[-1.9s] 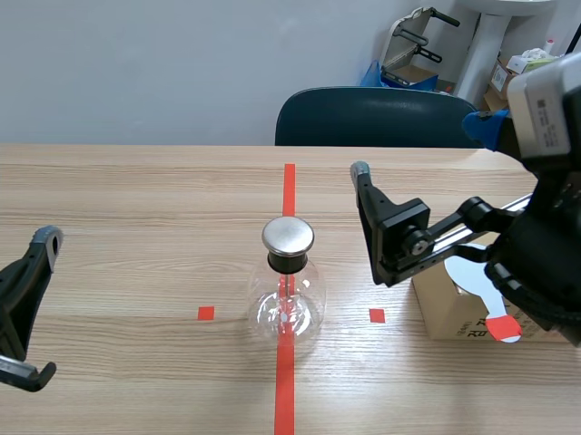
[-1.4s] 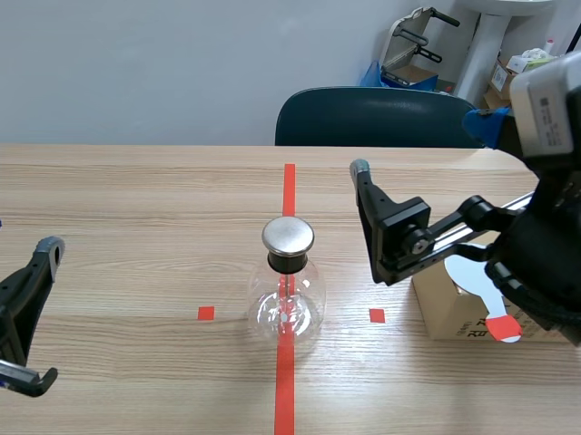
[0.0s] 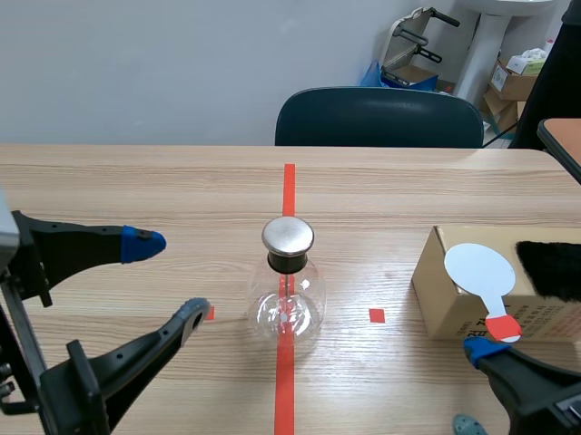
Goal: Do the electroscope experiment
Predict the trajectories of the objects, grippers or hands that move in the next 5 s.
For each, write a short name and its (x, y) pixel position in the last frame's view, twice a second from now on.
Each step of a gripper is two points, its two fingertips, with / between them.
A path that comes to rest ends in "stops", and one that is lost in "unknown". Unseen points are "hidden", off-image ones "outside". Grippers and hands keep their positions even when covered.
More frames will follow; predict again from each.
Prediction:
robot's left gripper: (167, 251)/(203, 300) (159, 273)/(184, 331) (149, 317)/(164, 380) (153, 305)/(168, 370) (154, 302)/(169, 367) (154, 303)/(169, 367) (154, 303)/(169, 367) (154, 303)/(169, 367) (154, 302)/(169, 367) (154, 302)/(170, 366) (152, 299)/(168, 361)
robot's right gripper: (460, 423)/(474, 354) (473, 356)/(494, 292) (476, 358)/(505, 292) (478, 352)/(504, 292) (491, 322)/(492, 321) stops

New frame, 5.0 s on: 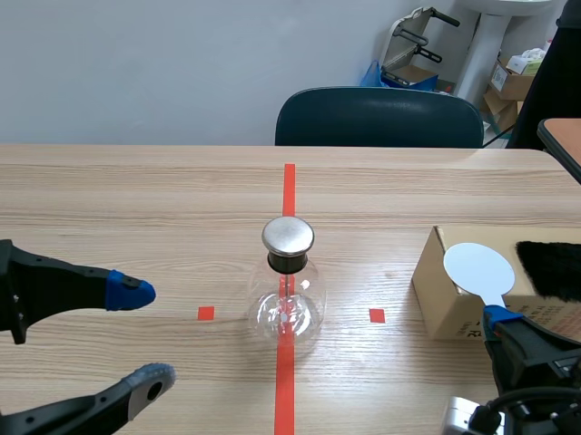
white plastic paddle with red tape: (483, 283) (483, 283) (483, 283) (481, 278) (455, 230) (407, 202) (405, 202) (412, 203) stops
robot's left gripper: (152, 299)/(168, 361) (148, 298)/(164, 359) (148, 298)/(164, 359) (142, 279)/(163, 329) (162, 297)/(173, 316) (184, 315)/(184, 315) (206, 315)/(206, 315) (222, 309)/(222, 309) (221, 311)/(221, 311) stops
robot's right gripper: (491, 322)/(491, 321) (491, 322)/(491, 321) (491, 322)/(491, 321) (491, 322)/(491, 321) (475, 254)/(475, 253) (399, 237)/(400, 236) (406, 241)/(406, 240) stops

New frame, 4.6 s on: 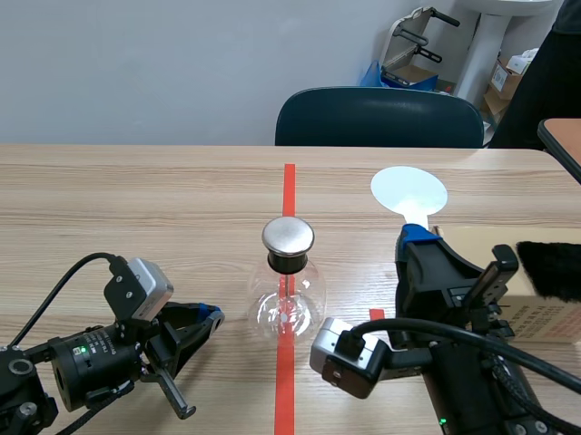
white plastic paddle with red tape: (411, 203) (411, 203) (411, 203) (411, 203) (411, 203) (409, 203) (400, 209) (377, 216) (325, 229) (365, 223) (405, 216)
robot's right gripper: (407, 241)/(408, 240) (407, 241)/(408, 240) (407, 241)/(408, 240) (407, 241)/(408, 240) (407, 241)/(408, 240) (406, 241)/(406, 241) (407, 242)/(408, 241) (376, 253)/(376, 252) (322, 274)/(322, 273) (319, 275)/(319, 275) (385, 252)/(385, 251)

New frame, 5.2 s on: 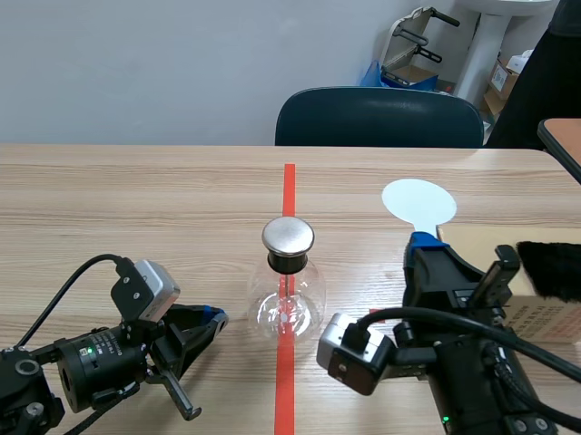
white plastic paddle with red tape: (421, 214) (433, 214) (337, 222) (295, 241) (316, 236) (378, 219) (410, 216) (413, 218) (413, 214) (415, 201) (479, 247)
robot's right gripper: (417, 249)/(417, 248) (425, 248)/(426, 247) (342, 264)/(343, 263) (308, 283)/(308, 282) (310, 286)/(310, 286) (383, 255)/(383, 254) (408, 249)/(408, 249) (408, 249)/(408, 248) (408, 249)/(408, 248) (408, 243)/(408, 242) (483, 297)/(483, 296)

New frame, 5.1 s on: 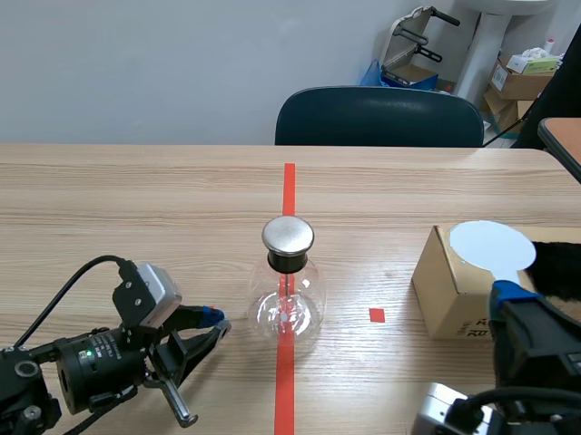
white plastic paddle with red tape: (496, 259) (579, 200) (579, 231) (579, 262) (578, 289) (565, 300) (558, 302) hidden hidden hidden hidden
robot's left gripper: (223, 318)/(226, 322) (126, 336)/(133, 370) (50, 401)/outside (40, 386)/outside (40, 375)/outside stops
robot's right gripper: (501, 298)/(501, 297) outside outside outside outside (575, 354)/(576, 353) (571, 355)/(572, 354) (556, 360)/(557, 358) (566, 356)/(567, 355) (567, 355)/(568, 354) (572, 355)/(573, 354)

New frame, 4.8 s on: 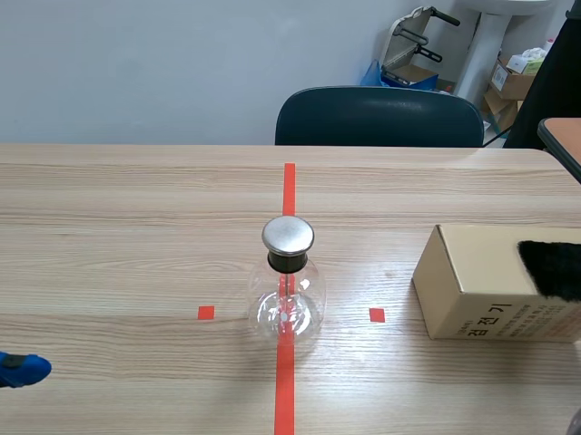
white plastic paddle with red tape: hidden hidden (548, 308) hidden hidden hidden hidden (567, 307) (551, 310) (575, 307) (579, 306)
robot's right gripper: outside outside outside outside outside outside outside outside outside (579, 359)/outside outside

